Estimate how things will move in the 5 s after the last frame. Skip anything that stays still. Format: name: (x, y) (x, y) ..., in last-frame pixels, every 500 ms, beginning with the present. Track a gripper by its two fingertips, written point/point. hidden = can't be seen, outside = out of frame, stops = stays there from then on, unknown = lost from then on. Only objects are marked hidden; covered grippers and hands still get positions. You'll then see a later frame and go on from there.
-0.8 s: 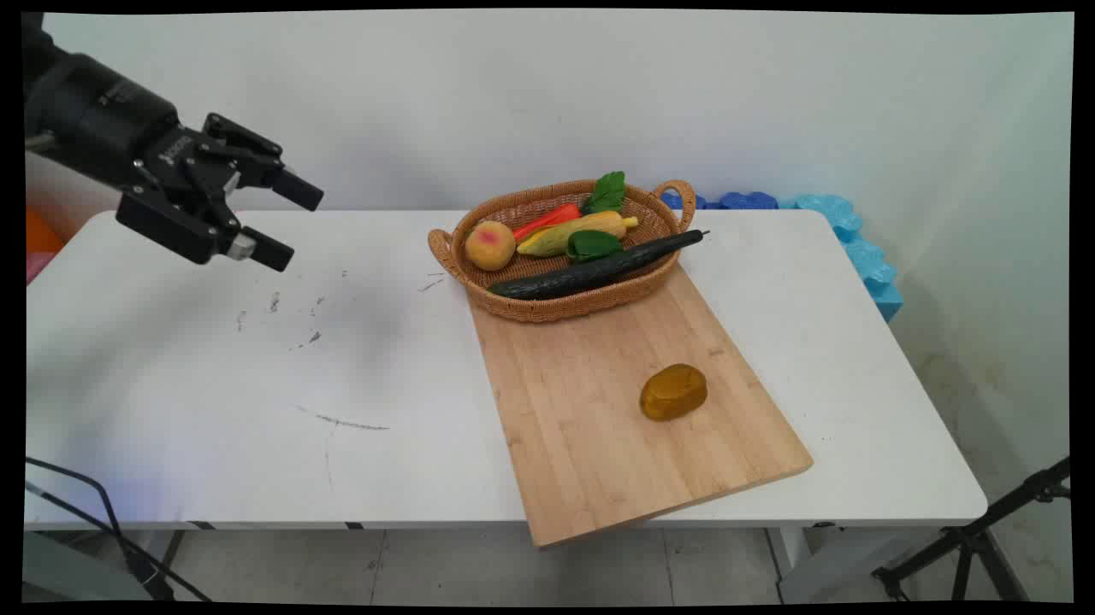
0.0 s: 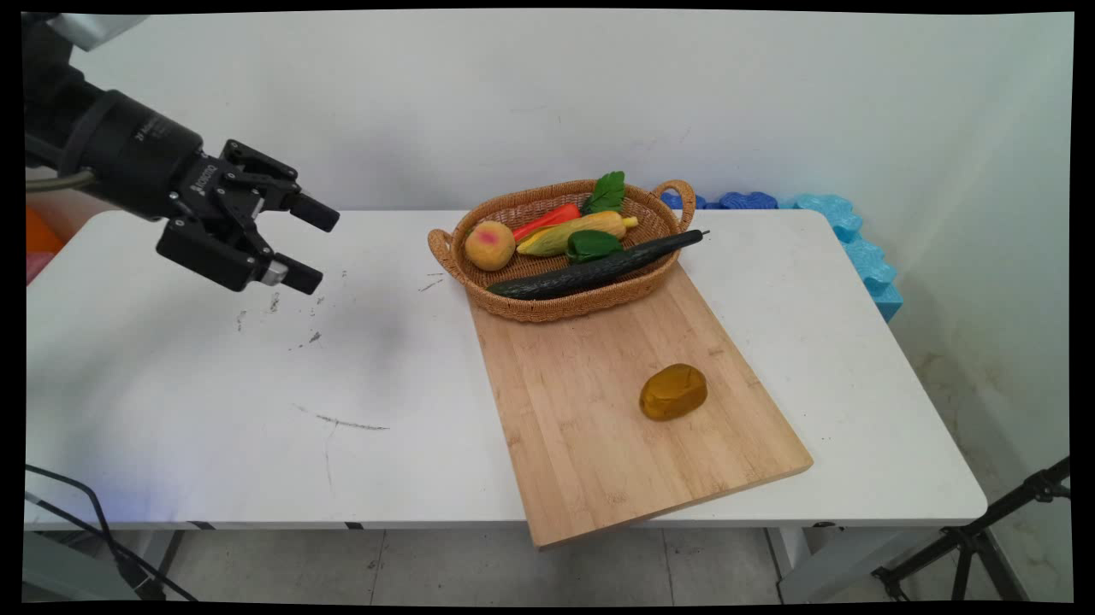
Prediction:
black robot gripper: (317, 280)/(332, 224) (355, 264)/(362, 211) (410, 249)/(405, 199) (513, 242)/(492, 198) (629, 264)/(607, 230) (688, 308)/(664, 277) (709, 348)/(685, 317) (717, 378)/(692, 344) (717, 392)/(693, 357) (712, 387)/(692, 358) (704, 376)/(690, 356)

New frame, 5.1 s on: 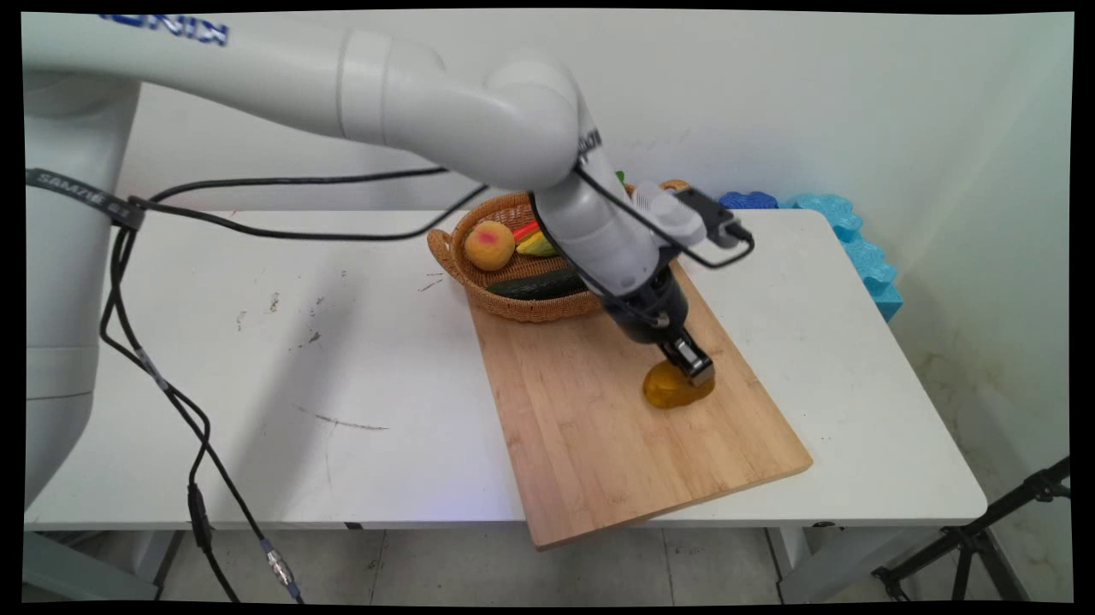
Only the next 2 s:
brown potato: (678, 381) (645, 321) (612, 262) (572, 225) (532, 232)
black robot gripper: (703, 374)/(690, 355) (667, 314)/(655, 297) (630, 254)/(620, 239) (585, 218)/(577, 204) (541, 227)/(534, 214)

